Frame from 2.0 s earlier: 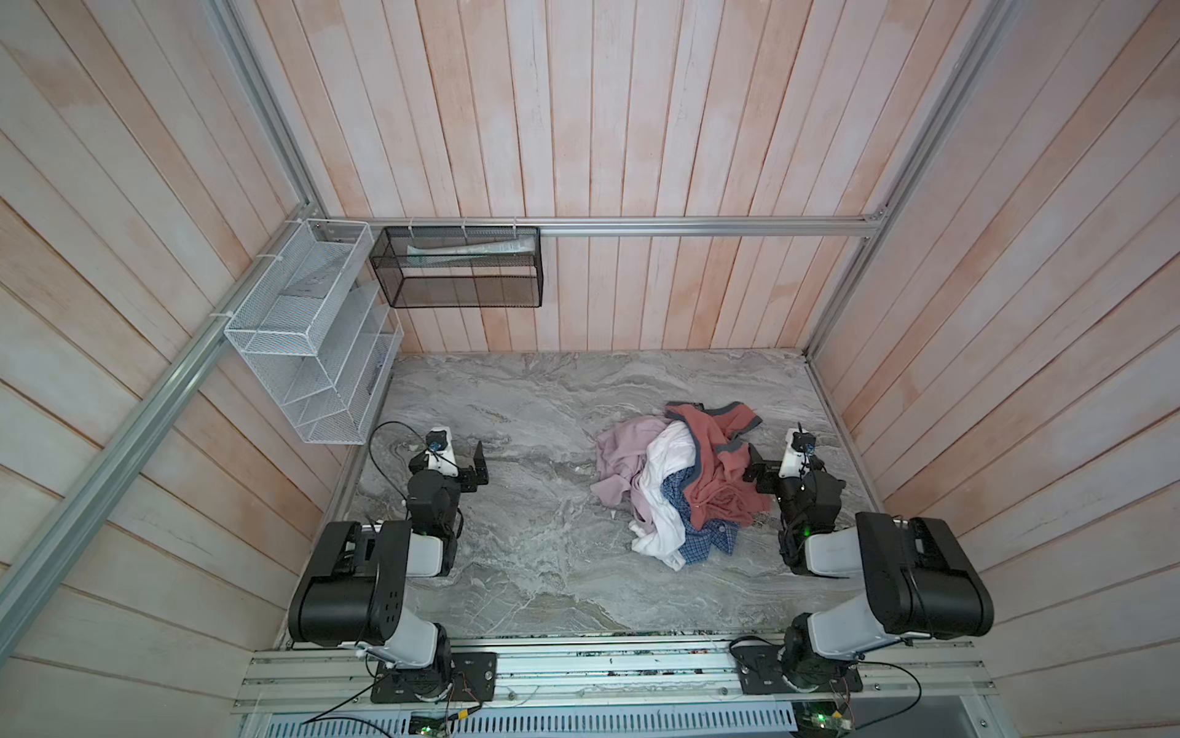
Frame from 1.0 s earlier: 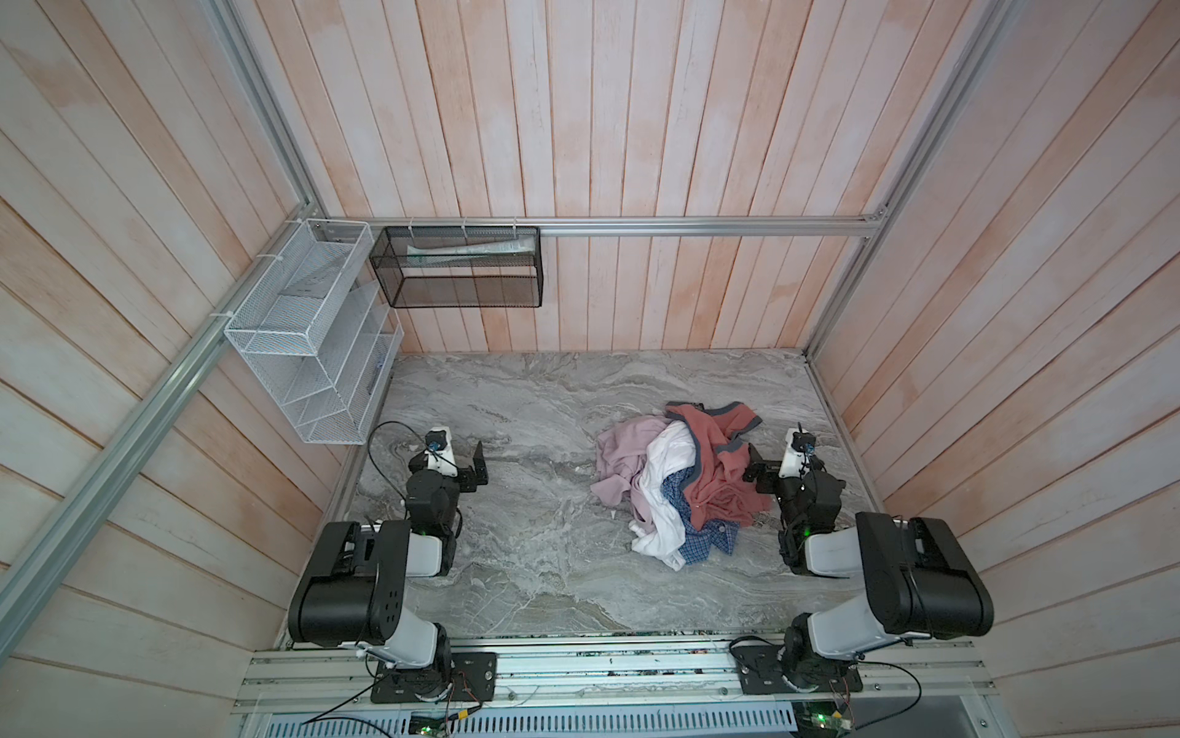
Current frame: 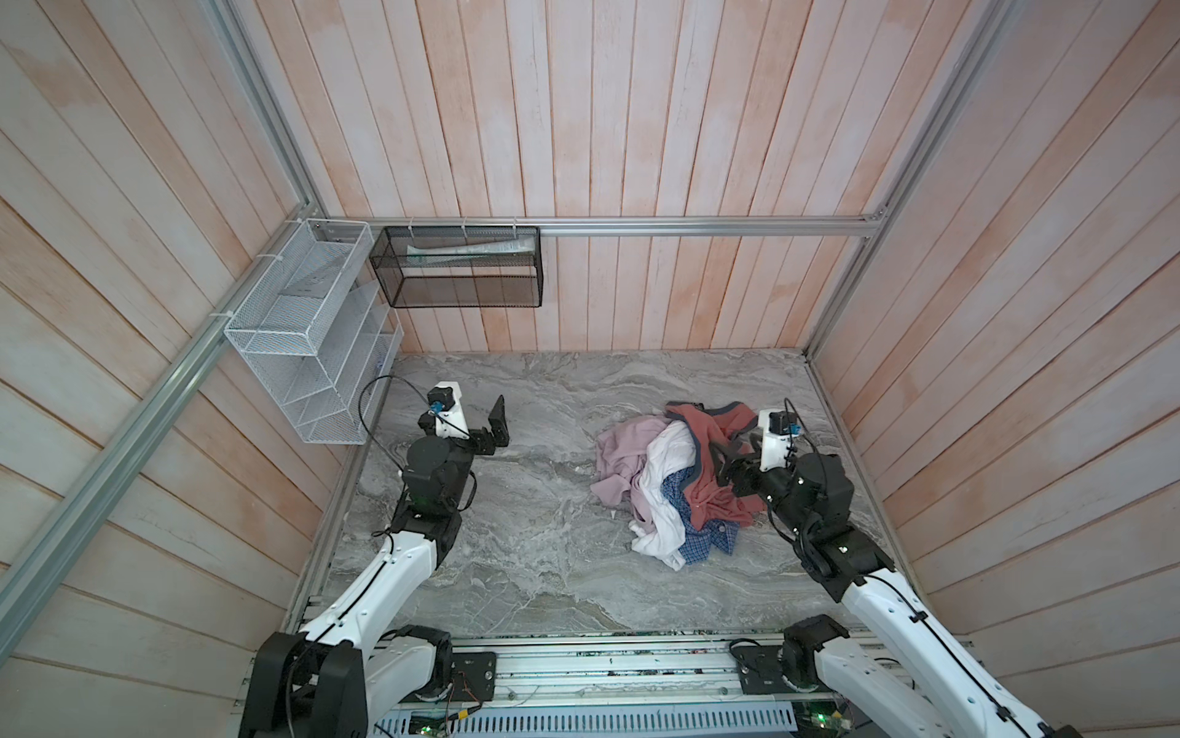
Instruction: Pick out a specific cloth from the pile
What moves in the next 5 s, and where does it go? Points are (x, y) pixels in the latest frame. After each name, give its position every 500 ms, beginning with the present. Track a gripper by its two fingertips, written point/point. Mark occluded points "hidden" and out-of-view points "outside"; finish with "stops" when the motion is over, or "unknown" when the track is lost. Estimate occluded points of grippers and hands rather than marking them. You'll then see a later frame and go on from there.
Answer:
blue checked shirt: (690, 506) (690, 506) (690, 506) (690, 506) (690, 502) (691, 471) (702, 466) (702, 445) (690, 419) (684, 403) (686, 402)
white garment: (662, 493) (662, 493) (662, 493) (662, 493) (664, 491) (649, 491) (639, 495) stops
red garment with grey trim: (721, 465) (721, 465) (721, 465) (721, 463) (721, 460) (732, 458) (748, 462) (756, 466) stops
left gripper: (441, 397)/(502, 395) (472, 411)/(529, 415) (468, 421)/(525, 423) (468, 421)/(525, 424) (470, 422)/(527, 426) (475, 424)/(532, 429) (497, 419)/(551, 429) (547, 413)/(593, 431) (589, 409)/(629, 433) (641, 409)/(667, 432) (664, 382)/(673, 391)
right gripper: (712, 443)/(752, 428) (662, 520)/(678, 502) (688, 546)/(702, 526) (699, 533)/(710, 518) (697, 528)/(703, 522) (703, 458)/(709, 452) (703, 409)/(709, 401) (716, 341)/(721, 332) (704, 281)/(710, 272) (689, 244)/(694, 235) (666, 256)/(671, 247)

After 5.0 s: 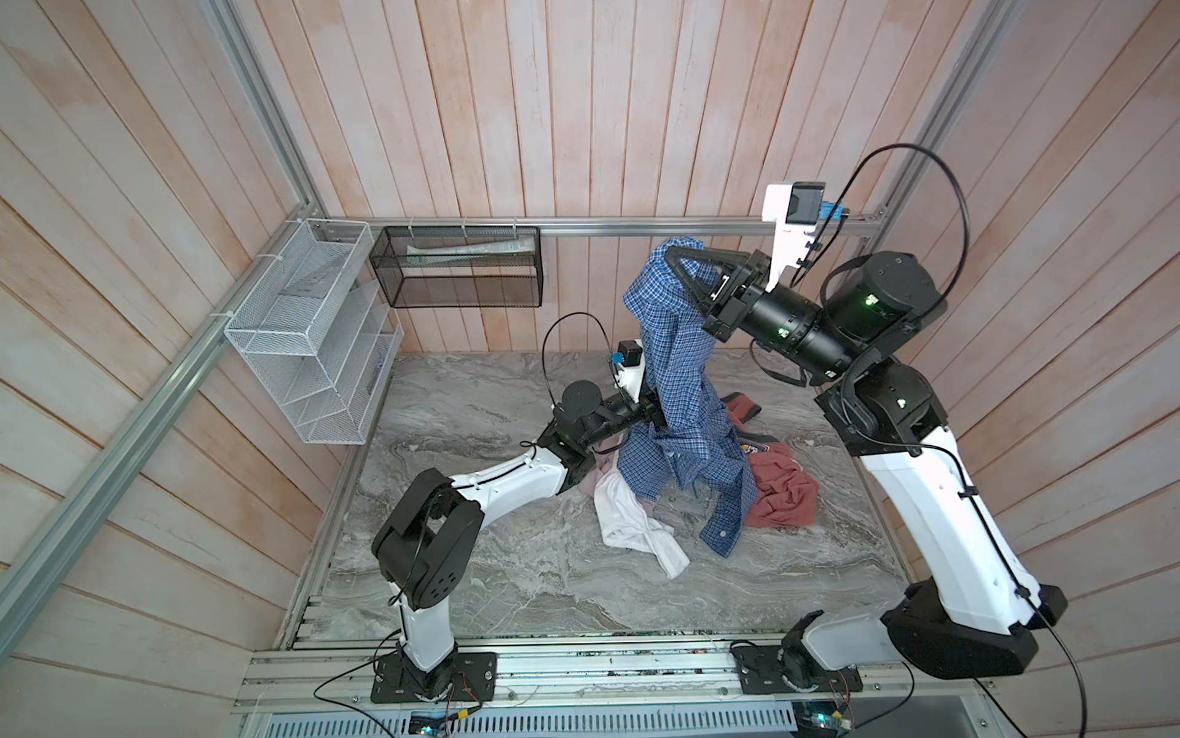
blue checked shirt: (686, 402) (674, 386) (656, 368) (627, 330) (587, 267) (526, 265) (452, 286) (481, 376) (478, 417) (484, 434) (483, 451)
left gripper: (664, 382)/(673, 391) (638, 322)/(647, 329) (632, 271)/(644, 278) (605, 211)/(617, 219) (555, 121)/(569, 127) (467, 91)/(482, 94) (404, 122)/(419, 122) (420, 238)/(433, 238) (424, 302)/(435, 302) (440, 349)/(450, 351) (436, 402)/(443, 409)
right gripper: (666, 256)/(671, 247) (724, 304)/(732, 292) (705, 366)/(734, 334) (694, 373)/(732, 348) (700, 386)/(744, 364) (705, 401)/(750, 383) (704, 413)/(749, 397) (704, 419)/(749, 402) (706, 430)/(750, 413) (702, 434)/(745, 419) (697, 439)/(738, 426)

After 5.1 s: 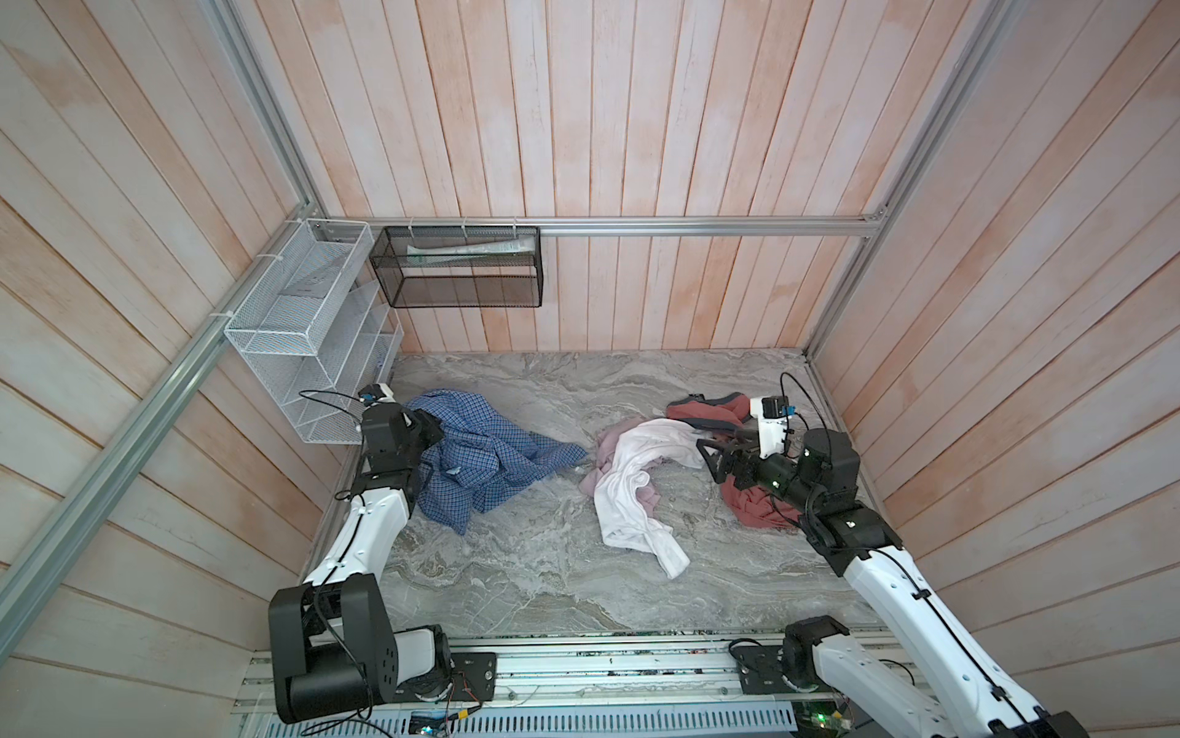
blue checked shirt: (481, 456) (483, 468) (483, 470) (483, 470) (483, 470) (491, 470) (503, 470) (499, 469) (487, 465) (474, 463) (457, 454)
white garment: (642, 489) (642, 489) (650, 491) (673, 492) (691, 487) stops
left gripper: (431, 417)/(437, 426) (441, 446)/(443, 456) (444, 454)/(444, 463) (444, 453)/(445, 463) (444, 450)/(446, 463) (452, 431)/(468, 457) (457, 414)/(488, 431) (501, 420)/(526, 434) (593, 470)/(583, 505) (542, 461)/(538, 480) (476, 421)/(487, 432)
right gripper: (695, 441)/(736, 428) (626, 477)/(654, 463) (589, 496)/(609, 482) (643, 488)/(650, 477) (686, 483)/(691, 472) (674, 468)/(698, 458) (642, 447)/(675, 439) (626, 445)/(659, 436) (684, 424)/(721, 419) (695, 435)/(734, 428) (693, 441)/(732, 434)

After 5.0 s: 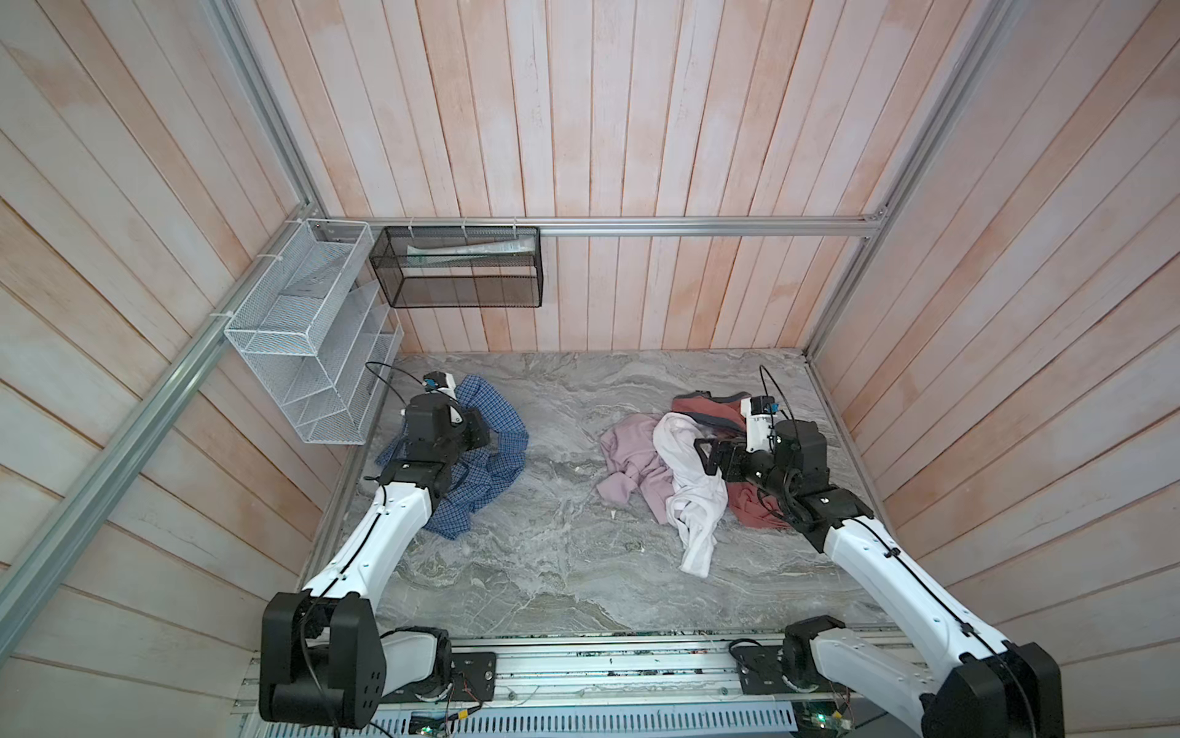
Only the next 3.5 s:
left gripper: (476, 421)/(487, 432) (450, 467)/(454, 480) (448, 441)/(463, 465) (461, 419)/(490, 435) (459, 424)/(502, 428) (415, 429)/(460, 425) (414, 428)/(466, 424) (417, 447)/(471, 444)
right gripper: (693, 441)/(732, 434) (693, 448)/(730, 441) (710, 443)/(749, 434) (736, 437)/(778, 428) (737, 461)/(782, 454) (748, 454)/(794, 449) stops

